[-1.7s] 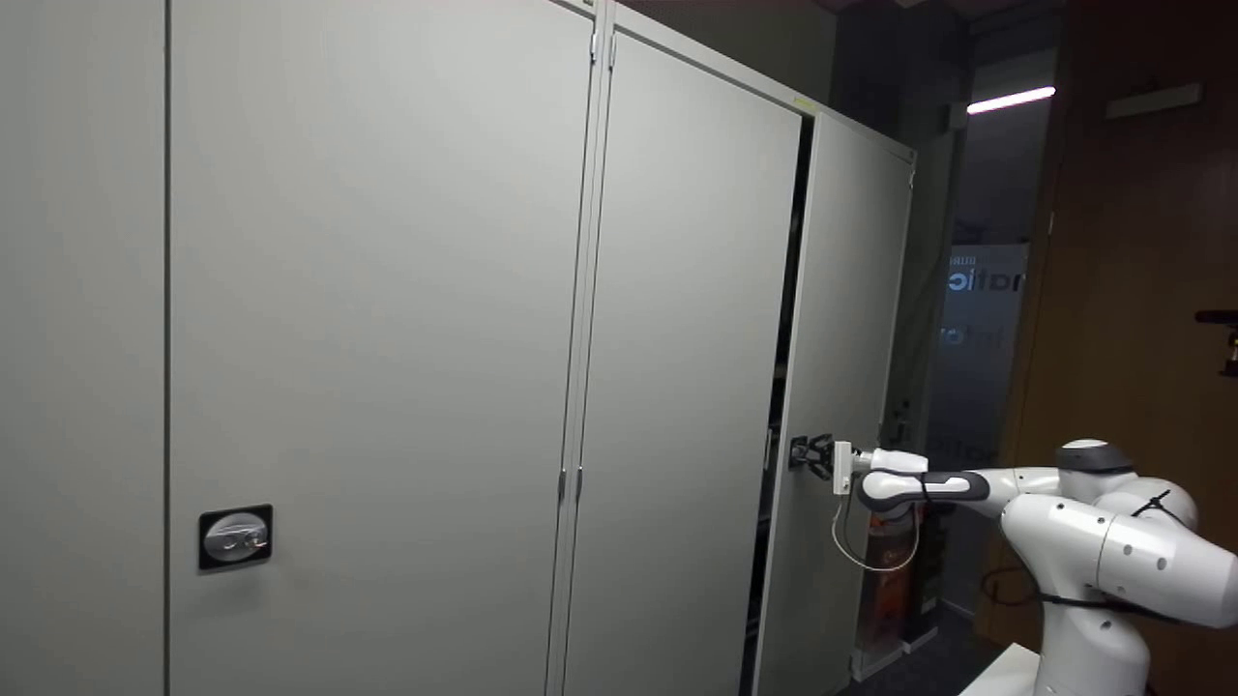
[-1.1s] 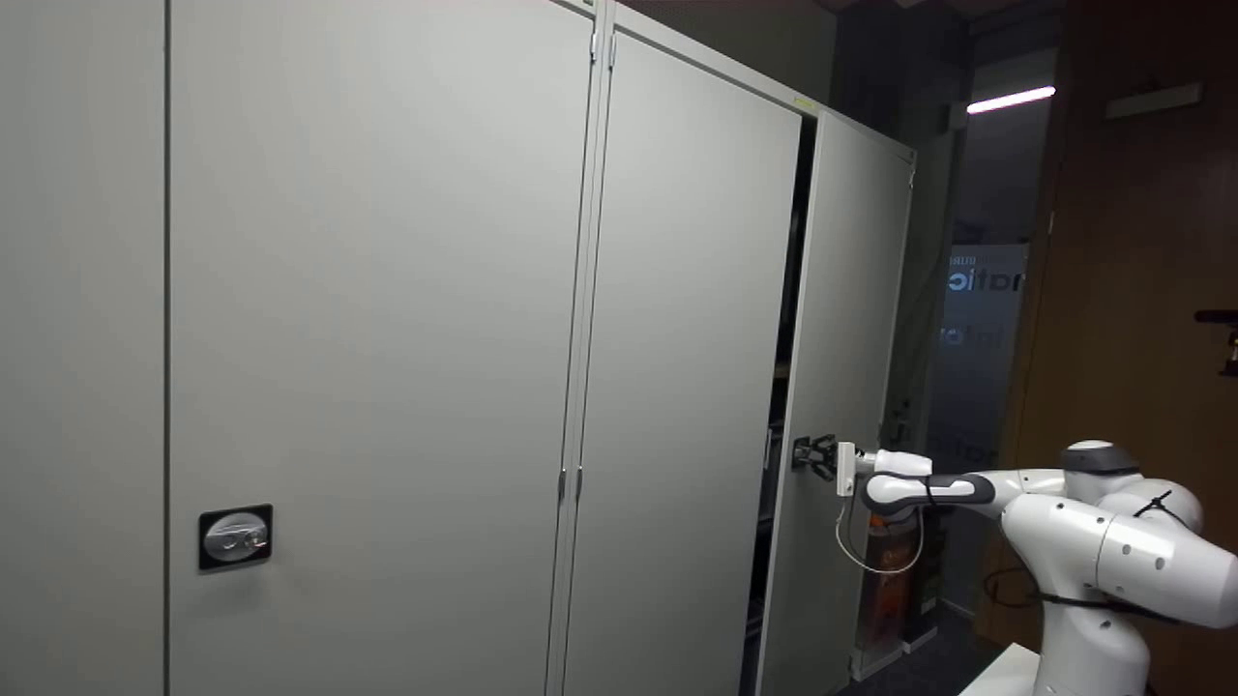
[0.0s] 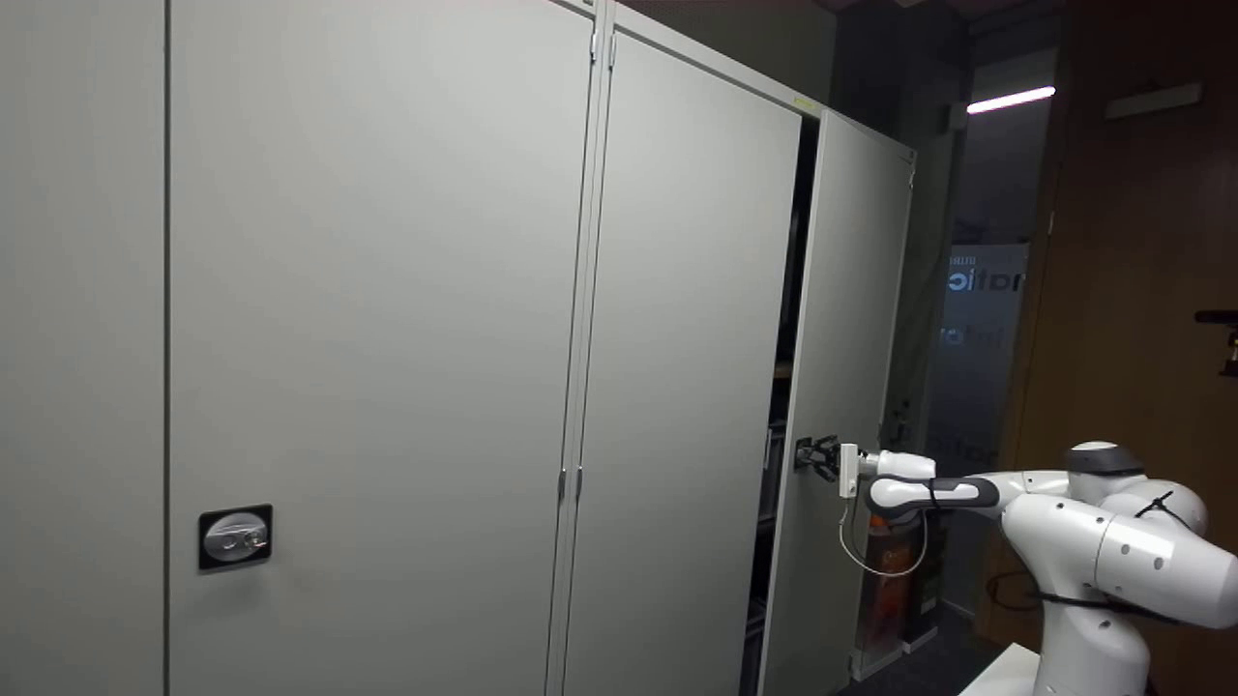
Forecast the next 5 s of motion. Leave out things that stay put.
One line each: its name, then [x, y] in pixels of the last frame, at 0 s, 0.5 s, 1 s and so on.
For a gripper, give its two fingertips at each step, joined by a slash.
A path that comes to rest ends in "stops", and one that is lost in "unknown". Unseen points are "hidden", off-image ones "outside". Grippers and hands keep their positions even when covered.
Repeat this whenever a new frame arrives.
gripper: [800, 457]/[801, 447] [800, 457]/[801, 447] [800, 457]/[801, 438] [803, 414]/[810, 384] [802, 413]/[808, 384] [798, 437]/[799, 412] [793, 449]/[793, 429] [791, 445]/[789, 431] [790, 435]/[786, 427] [784, 425]/[779, 422] [778, 412]/[772, 415]

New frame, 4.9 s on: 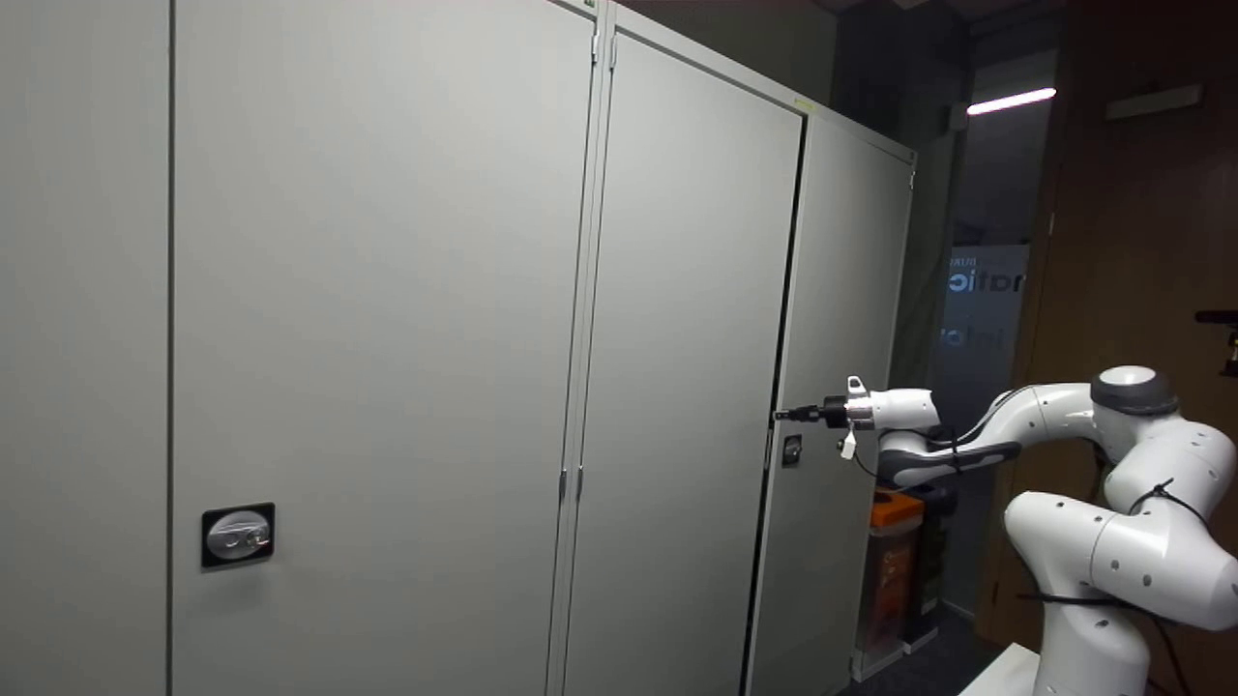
gripper: [778, 414]/[772, 416] [774, 406]/[767, 414] [771, 406]/[764, 421] [768, 412]/[764, 432] [768, 421]/[764, 444] [774, 422]/[768, 447] [783, 433]/[779, 459] [784, 435]/[780, 462] [789, 443]/[784, 468] [803, 455]/[791, 478] [802, 466]/[786, 485]

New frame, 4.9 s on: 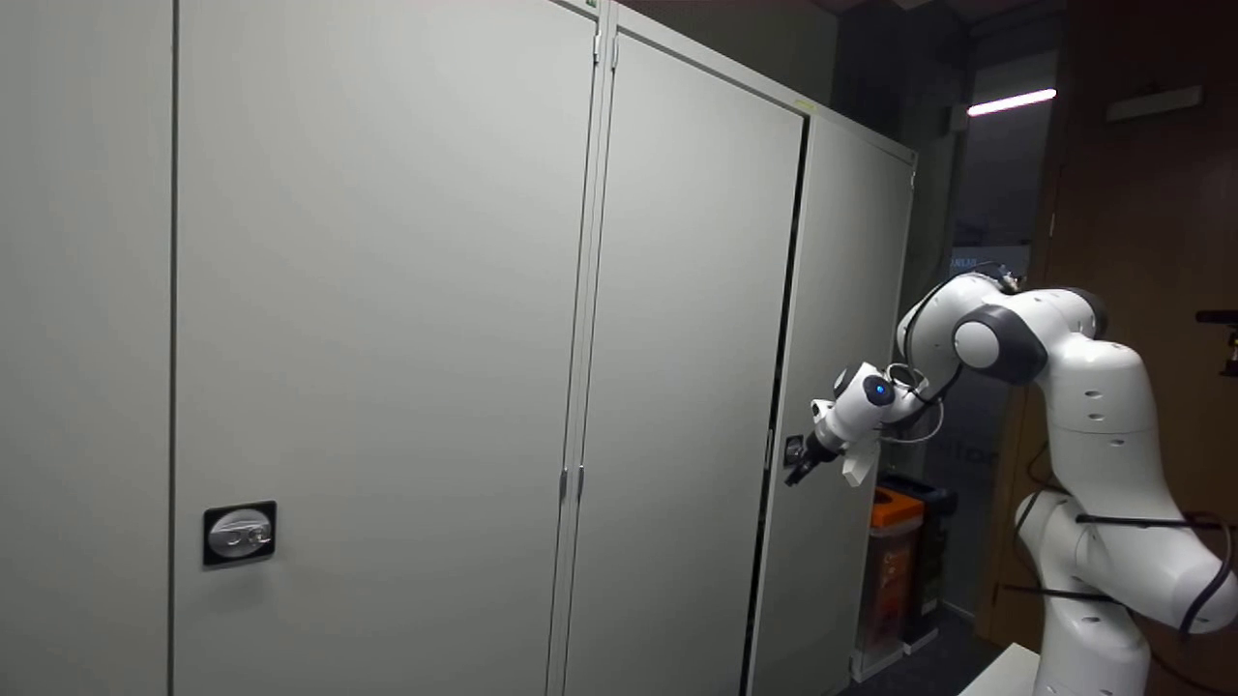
gripper: [802, 464]/[787, 484] [802, 459]/[782, 474] [801, 451]/[778, 464] [802, 442]/[777, 454] [803, 423]/[775, 433] [805, 407]/[776, 416] [812, 396]/[782, 404] [809, 391]/[778, 393] stops

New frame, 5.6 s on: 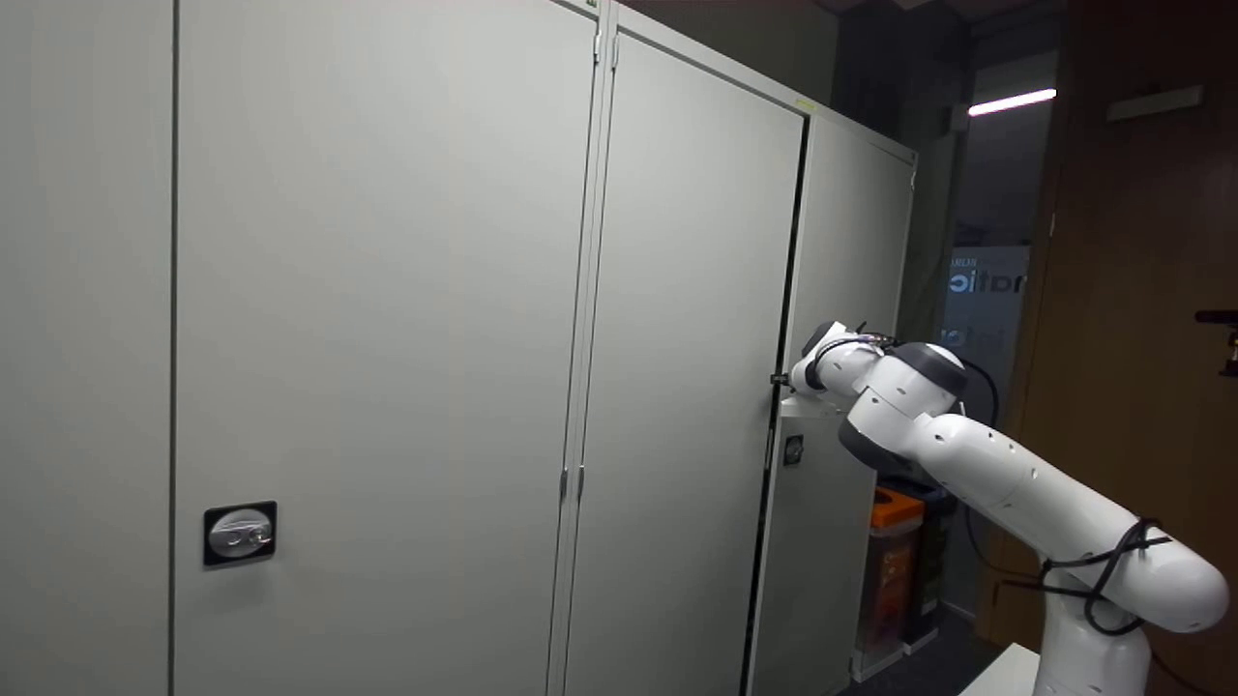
gray metal cabinet door: [832, 435] [833, 435] [834, 435] [838, 436] [841, 438] [845, 440] [852, 442] [861, 444] [871, 446] [885, 448] [898, 450]
gripper: [808, 382]/[777, 381] [810, 382]/[779, 381] [813, 383]/[782, 383] [821, 384]/[790, 386] [829, 385]/[797, 387] [836, 385]/[804, 389] [850, 388]/[817, 391] [871, 392]/[836, 395] [892, 398]/[856, 401] [920, 406]/[882, 408] [949, 412]/[910, 414]

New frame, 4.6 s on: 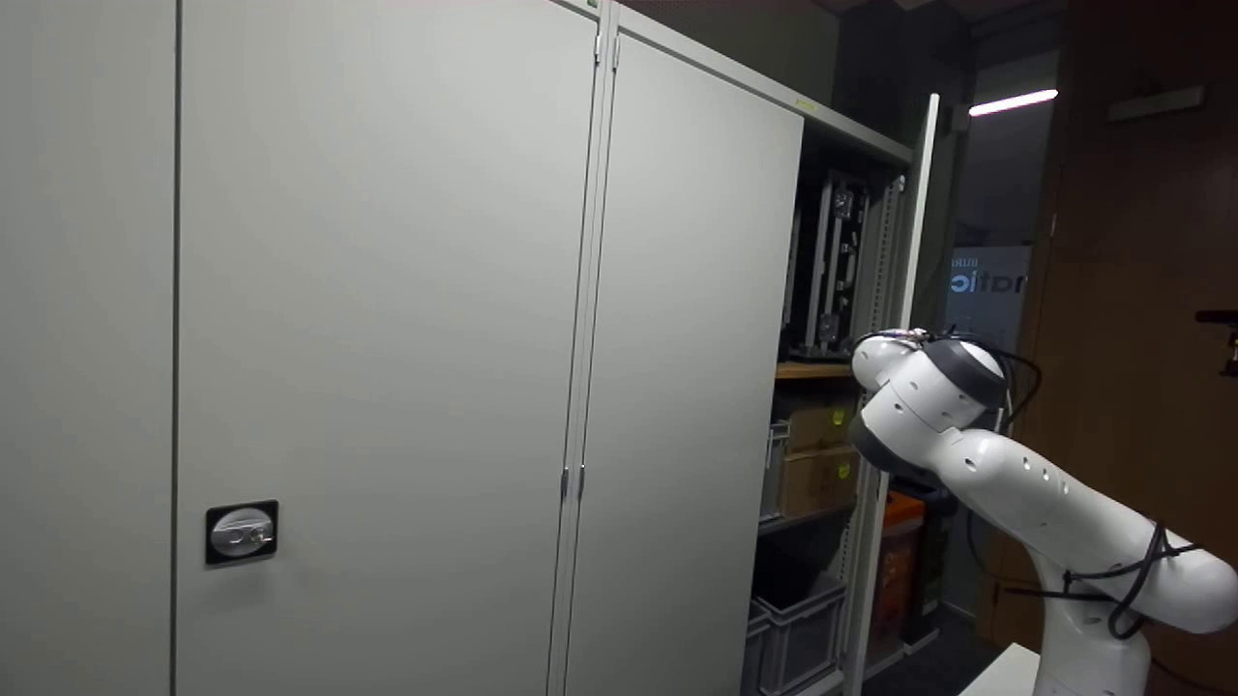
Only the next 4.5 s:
gray metal cabinet door: [888, 449] [901, 450] [915, 452] [929, 453] [940, 454] [948, 454] [955, 454] [959, 454] [964, 454] [969, 454]
gripper: [926, 408]/[888, 410] [955, 413]/[916, 415] [991, 422]/[950, 423] [1019, 430]/[977, 431] [1043, 443]/[1000, 444] [1057, 451]/[1014, 453] [1068, 455]/[1025, 457] [1076, 456]/[1033, 457] [1085, 457]/[1042, 457] [1096, 455]/[1053, 454]

